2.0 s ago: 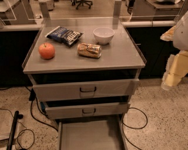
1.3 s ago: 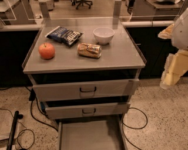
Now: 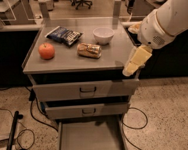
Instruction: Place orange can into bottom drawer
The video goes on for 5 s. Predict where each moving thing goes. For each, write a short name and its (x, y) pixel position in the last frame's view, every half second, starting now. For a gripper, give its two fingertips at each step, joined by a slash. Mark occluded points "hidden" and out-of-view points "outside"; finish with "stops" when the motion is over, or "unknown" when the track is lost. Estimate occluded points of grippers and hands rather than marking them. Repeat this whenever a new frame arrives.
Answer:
robot gripper: (126, 74)/(129, 29) (119, 70)/(124, 26) (109, 67)/(114, 27) (97, 65)/(102, 30) (90, 66)/(95, 34) (88, 66)/(94, 36) (86, 66)/(94, 37) (86, 63)/(91, 41) (85, 61)/(89, 45) (86, 59)/(89, 47) (86, 59)/(89, 47)

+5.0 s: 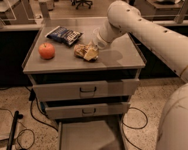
orange can: (86, 52) (89, 52) (95, 56) (103, 61) (110, 66) (115, 78) (115, 80) (112, 93) (111, 107) (109, 118) (108, 120)
robot gripper: (86, 59)/(89, 47) (90, 60)/(93, 46) (95, 64)/(99, 49) (102, 70)/(106, 53) (109, 76)/(113, 57) (113, 89)/(118, 69) (112, 90)/(117, 71) (110, 104)/(115, 86) (108, 117)/(114, 101) (107, 127)/(113, 112) (105, 129)/(111, 114)

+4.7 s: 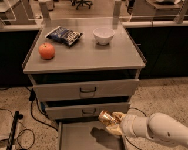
orange can: (109, 120) (107, 120) (105, 123) (103, 126) (101, 129) (99, 132) (98, 133) (97, 133) (97, 133) (96, 135) (96, 136)
robot gripper: (107, 128)/(113, 114) (105, 129)/(111, 115) (103, 131)/(108, 117) (101, 134)/(106, 120) (100, 137)/(104, 124) (99, 139)/(103, 127) (98, 139)/(102, 128) (97, 139)/(101, 128) (95, 139)/(100, 128) (95, 140)/(100, 130) (95, 142)/(100, 132)

